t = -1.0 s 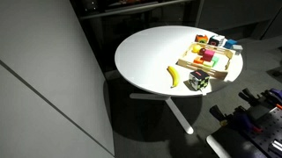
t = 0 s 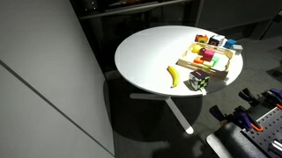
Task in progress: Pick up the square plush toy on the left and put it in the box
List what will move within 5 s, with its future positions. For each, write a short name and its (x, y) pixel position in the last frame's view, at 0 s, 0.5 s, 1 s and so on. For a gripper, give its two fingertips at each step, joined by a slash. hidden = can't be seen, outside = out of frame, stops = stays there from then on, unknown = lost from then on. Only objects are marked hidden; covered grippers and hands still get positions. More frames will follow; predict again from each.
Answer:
black robot gripper: (275, 26)/(280, 30) (256, 32)/(263, 35) (241, 46)/(250, 45) (226, 59)/(238, 54) (215, 65)/(228, 60) (211, 68)/(224, 63) (209, 69)/(222, 64) (204, 72)/(216, 67) (197, 75)/(208, 71) (195, 79)/(203, 75) (199, 76)/(205, 73)

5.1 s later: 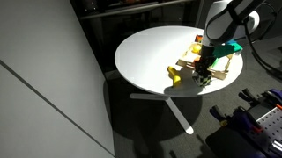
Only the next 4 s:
checkered plush cube: (202, 77) (204, 71) (205, 66) (209, 60) (217, 55) (221, 52) (226, 47) (225, 48) (223, 53)
black robot gripper: (200, 75)/(205, 72) (202, 68)/(207, 65) (204, 61)/(209, 59) (208, 55)/(213, 53) (217, 50)/(221, 48) (221, 46)/(226, 45) (225, 43)/(230, 41) (224, 38)/(236, 39) (218, 38)/(234, 39)

